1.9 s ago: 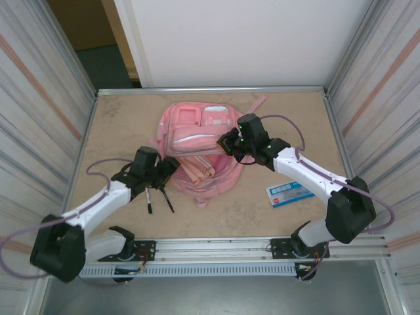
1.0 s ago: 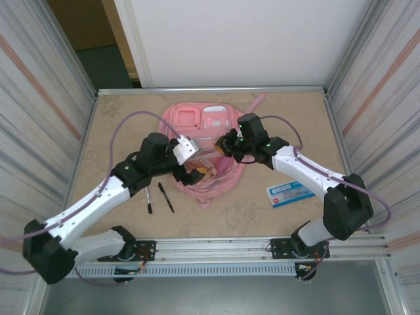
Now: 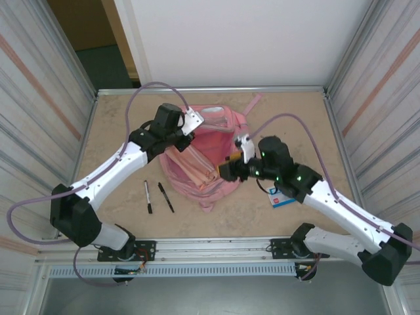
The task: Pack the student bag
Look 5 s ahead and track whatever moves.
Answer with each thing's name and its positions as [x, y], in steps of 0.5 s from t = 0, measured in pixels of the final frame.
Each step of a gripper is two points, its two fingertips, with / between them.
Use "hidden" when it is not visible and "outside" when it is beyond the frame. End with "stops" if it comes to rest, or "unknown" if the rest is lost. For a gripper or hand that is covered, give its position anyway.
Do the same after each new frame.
pink backpack: [203, 154] [205, 156] [207, 158] [206, 159] [205, 158] [204, 152] [205, 149] [207, 149] [209, 149] [209, 149] [206, 146]
peach striped pencil case: [193, 165] [198, 157] [203, 148] [203, 150] [205, 147] hidden hidden hidden hidden hidden hidden
robot's left gripper: [190, 128]/[192, 129] [194, 132]/[196, 134] [196, 136]/[197, 137] [194, 137]/[195, 138] [195, 140]/[196, 141] [198, 140]/[199, 141] [205, 141]/[208, 143] [212, 148]/[225, 154] [155, 152]/[175, 149] [164, 155]/[181, 149] [185, 165]/[201, 161]
robot's right gripper: [216, 164]/[225, 158] [195, 184]/[204, 172] [206, 155]/[218, 146] [206, 155]/[219, 150] [215, 168]/[220, 168] [214, 139]/[219, 140] [216, 140]/[224, 144] [251, 158]/[264, 162] [253, 157]/[272, 161] [229, 162]/[252, 163] [229, 153]/[249, 157]

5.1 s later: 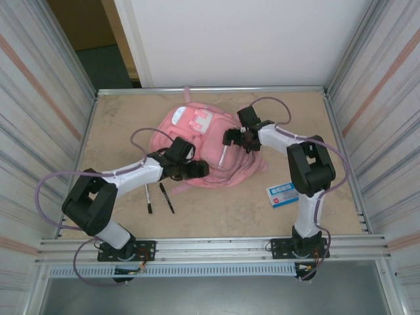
pink backpack: [205, 146] [208, 151] [209, 154] [216, 151] [225, 145] [216, 142] [204, 141] [213, 151] stops
robot's left gripper: [193, 173]/[208, 171] [193, 172]/[210, 169] [156, 167]/[172, 160] [169, 163]/[182, 156] [183, 150]/[187, 147] [179, 151]/[180, 150] [183, 160]/[184, 159] [182, 167]/[183, 167] [182, 169]/[183, 168] [182, 169]/[182, 169] [180, 172]/[180, 171]
robot's right gripper: [226, 141]/[246, 145] [229, 133]/[248, 140] [232, 153]/[256, 153] [236, 171]/[258, 173] [226, 179]/[246, 183] [224, 171]/[241, 176] [229, 156]/[245, 162] [223, 182]/[237, 180] [232, 173]/[250, 173] [214, 184]/[224, 184] [196, 189]/[207, 186]

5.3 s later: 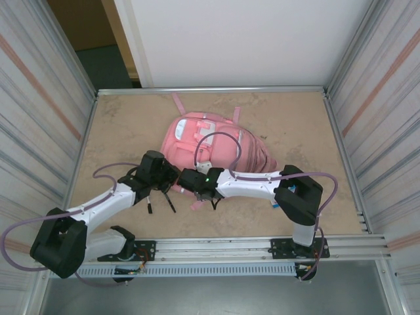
pink backpack: [215, 152] [213, 151] [210, 150] [208, 147] [206, 143] [205, 143] [206, 143] [210, 144] [214, 145] stops
robot's left gripper: [180, 172]/[180, 171] [181, 172]/[182, 172] [178, 167]/[179, 166] [175, 155]/[175, 154] [164, 151]/[176, 139] [173, 176]/[187, 165] [183, 163]/[183, 163] [183, 150]/[183, 149] [171, 153]/[179, 147] [182, 171]/[193, 165] [187, 171]/[193, 167]
robot's right gripper: [203, 189]/[211, 188] [212, 184]/[213, 184] [228, 180]/[229, 180] [242, 175]/[243, 175] [212, 177]/[212, 177] [197, 179]/[198, 179] [205, 179]/[206, 179] [223, 169]/[223, 169] [217, 179]/[223, 179] [221, 179]/[229, 179] [218, 180]/[226, 180]

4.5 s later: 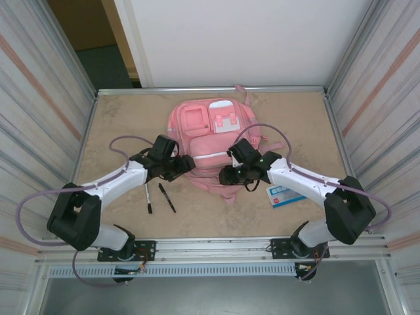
robot's left gripper: [183, 171]/[193, 165] [187, 171]/[193, 167] [190, 167]/[190, 167] [188, 164]/[188, 164] [181, 149]/[181, 149] [166, 159]/[177, 152] [181, 172]/[191, 164] [186, 162]/[187, 161] [184, 157]/[185, 156] [176, 157]/[183, 152] [180, 155]/[188, 148]
robot's right gripper: [221, 179]/[229, 179] [218, 181]/[226, 180] [219, 180]/[222, 180] [221, 177]/[222, 177] [230, 171]/[230, 171] [209, 173]/[210, 173] [199, 178]/[199, 178] [210, 179]/[211, 179] [247, 160]/[247, 160] [252, 159]/[259, 160] [239, 154]/[252, 153]

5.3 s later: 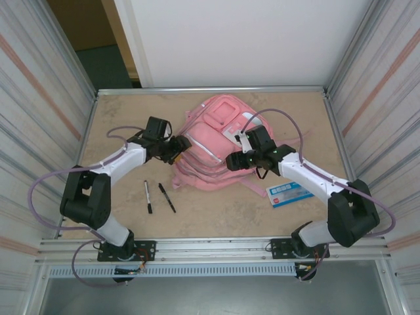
pink backpack: [222, 142] [223, 142] [224, 141] [224, 142] [224, 145] [224, 148] [224, 150] [225, 151] [222, 153] [220, 152] [218, 151]
robot's left gripper: [183, 154]/[191, 146] [195, 148]/[196, 147] [198, 143]/[198, 143] [199, 142]/[199, 142] [198, 146]/[198, 146] [197, 149]/[197, 149] [199, 151]/[199, 151] [198, 152]/[199, 152] [195, 157]/[195, 157] [197, 172]/[203, 172] [197, 181]/[207, 181]
robot's right gripper: [228, 160]/[241, 157] [223, 165]/[236, 158] [221, 165]/[233, 155] [225, 163]/[228, 160] [216, 171]/[217, 170] [202, 175]/[209, 173] [232, 167]/[244, 174] [224, 160]/[232, 167] [225, 165]/[228, 168] [222, 160]/[222, 160] [218, 159]/[218, 159]

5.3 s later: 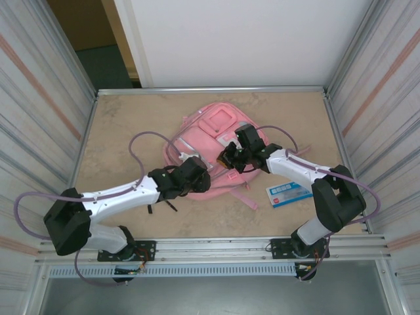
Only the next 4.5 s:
pink backpack: [217, 151] [215, 147] [213, 144] [215, 143] [220, 144] [226, 145] [232, 146] [239, 147] stops
blue and white flat box: [291, 192] [291, 192] [291, 192] [291, 192] [291, 192] [294, 192] [298, 191] [303, 191] stops
robot's left gripper: [196, 179]/[207, 179] [199, 178]/[199, 178] [192, 167]/[192, 167] [217, 163]/[217, 163] [232, 167]/[232, 167] [208, 167]/[208, 167] [238, 172]/[238, 172] [240, 175]/[240, 175] [232, 176]/[232, 176] [233, 177]/[233, 177]
robot's right gripper: [217, 159]/[217, 159] [217, 159]/[217, 159] [224, 146]/[224, 147] [232, 145]/[238, 154] [235, 157]/[238, 161] [246, 154]/[246, 154] [243, 159]/[250, 170] [256, 164]/[256, 164] [252, 158]/[258, 171] [246, 168]/[246, 168]

